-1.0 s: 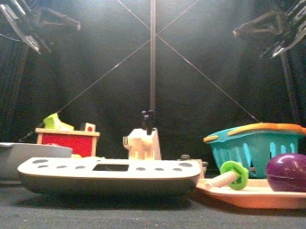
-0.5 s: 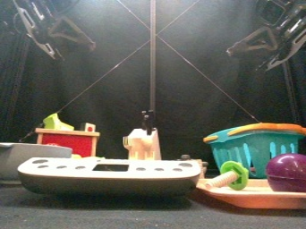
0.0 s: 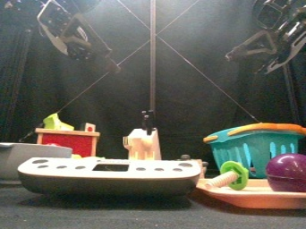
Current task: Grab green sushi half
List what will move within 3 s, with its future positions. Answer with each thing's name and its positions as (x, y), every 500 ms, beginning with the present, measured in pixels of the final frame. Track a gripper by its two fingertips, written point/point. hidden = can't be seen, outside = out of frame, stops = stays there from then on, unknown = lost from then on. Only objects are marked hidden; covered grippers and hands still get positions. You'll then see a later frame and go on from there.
left gripper: (118, 70)/(89, 60) (127, 101)/(101, 98) (135, 131)/(114, 135) (140, 155)/(122, 163) (140, 165)/(120, 172) (136, 166)/(128, 171) (136, 153)/(127, 158)
right gripper: (226, 57)/(254, 74) (226, 62)/(255, 77) (226, 66)/(255, 80) (227, 71)/(256, 83) (229, 73)/(258, 85) stops

